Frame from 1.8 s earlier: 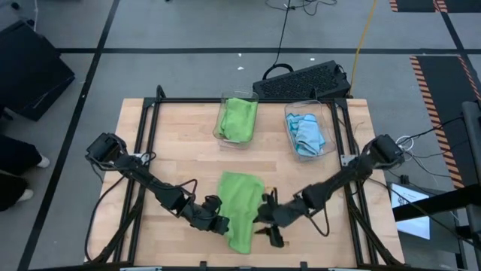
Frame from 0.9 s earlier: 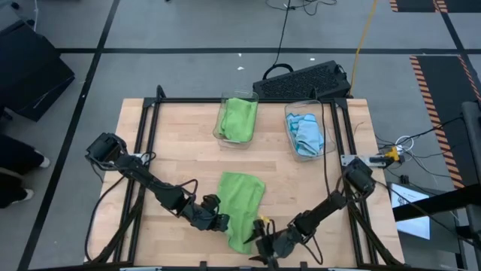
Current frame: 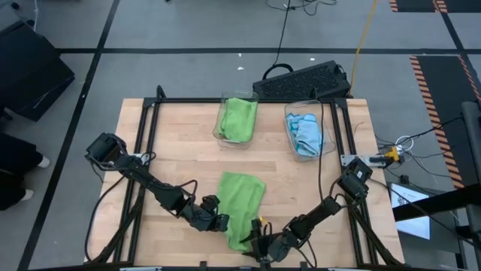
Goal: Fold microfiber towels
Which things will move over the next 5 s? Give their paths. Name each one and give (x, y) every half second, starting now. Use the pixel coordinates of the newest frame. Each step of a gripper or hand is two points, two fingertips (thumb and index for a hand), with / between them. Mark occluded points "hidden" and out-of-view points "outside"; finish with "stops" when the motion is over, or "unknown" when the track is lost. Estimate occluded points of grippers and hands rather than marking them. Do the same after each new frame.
green microfiber towel: (240, 210) (241, 209) (241, 217) (243, 220) (245, 221) (246, 219) (245, 218) (244, 217) stops
robot's left gripper: (226, 229)/(226, 229) (226, 229)/(226, 229) (224, 243)/(224, 243) (230, 250)/(231, 250) (227, 240)/(227, 240) (224, 226)/(224, 226) (222, 216)/(223, 216) (219, 214)/(222, 214) (207, 207)/(217, 207) (233, 207)/(239, 211) (233, 214)/(234, 216)
robot's right gripper: (243, 252)/(241, 241) (243, 244)/(243, 243) (255, 249)/(255, 249) (273, 239)/(273, 239) (267, 223)/(267, 223) (260, 210)/(260, 210) (254, 207)/(254, 207) (251, 201)/(252, 199) (250, 192)/(253, 187) (251, 203)/(252, 198) (248, 205)/(248, 205)

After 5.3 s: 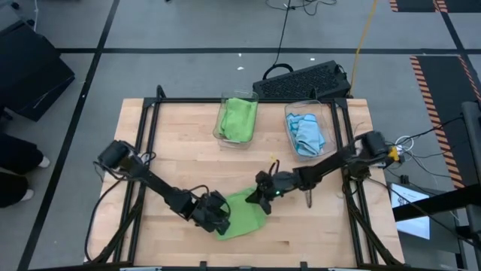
green microfiber towel: (238, 214) (236, 214) (236, 215) (236, 215) (236, 215) (236, 215) (236, 207) (236, 200) (237, 193) (230, 167) (224, 142)
robot's left gripper: (228, 215)/(228, 215) (221, 216)/(221, 216) (215, 224)/(217, 225) (205, 221)/(221, 220) (206, 223)/(221, 221) (212, 219)/(221, 218) (223, 214)/(224, 214) (222, 210)/(223, 210) (225, 193)/(225, 193) (221, 170)/(221, 171) (213, 140)/(213, 140)
robot's right gripper: (246, 202)/(246, 202) (260, 203)/(260, 203) (264, 206)/(264, 206) (265, 210)/(265, 210) (269, 217)/(269, 217) (269, 218)/(269, 218) (260, 204)/(260, 204) (255, 208)/(255, 208) (268, 203)/(268, 203) (279, 198)/(279, 198) (276, 187)/(276, 187)

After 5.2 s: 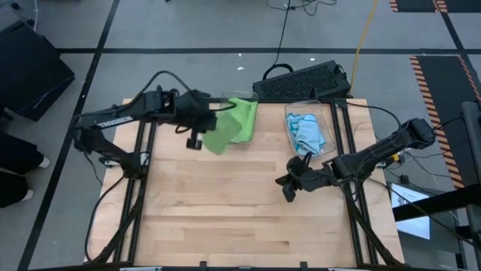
green microfiber towel: (222, 132) (234, 123) (236, 119) (237, 119) (238, 118) stops
human hand: outside outside outside (219, 269)/(226, 258) (216, 259)/(222, 244) (218, 259)/(227, 242) (224, 264)/(234, 251) outside outside outside outside
robot's left gripper: (213, 127)/(213, 127) (225, 113)/(225, 113) (231, 110)/(231, 110) (238, 107)/(238, 107) (235, 103)/(235, 104) (239, 100)/(238, 104) (250, 100)/(248, 107) (251, 106)/(251, 107) (251, 95)/(251, 96) (241, 82)/(241, 83) (225, 129)/(225, 130)
robot's right gripper: (276, 181)/(276, 181) (278, 179)/(278, 179) (277, 180)/(277, 180) (277, 180)/(277, 180) (277, 182)/(277, 182) (278, 185)/(278, 185) (278, 186)/(278, 186) (278, 186)/(278, 186) (276, 180)/(276, 180) (278, 164)/(278, 164) (296, 153)/(296, 153)

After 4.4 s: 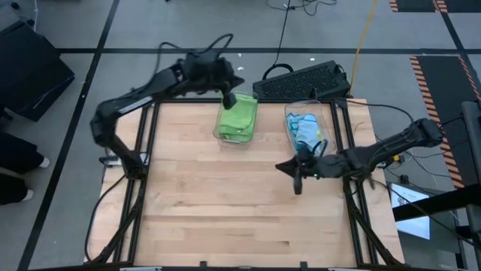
robot's left gripper: (244, 80)/(244, 81) (225, 120)/(225, 121) (228, 152)/(228, 152) (210, 153)/(210, 154) (200, 154)/(200, 154) (194, 157)/(195, 157) (193, 157)/(193, 157) (193, 156)/(193, 156) (193, 157)/(193, 157) (191, 155)/(191, 156) (186, 152)/(186, 153)
robot's right gripper: (275, 167)/(275, 167) (293, 154)/(293, 154) (299, 157)/(299, 157) (298, 155)/(298, 155) (298, 158)/(298, 158) (299, 160)/(299, 160) (303, 163)/(303, 163) (303, 170)/(303, 170) (303, 176)/(303, 176) (301, 167)/(301, 167) (301, 165)/(301, 165)

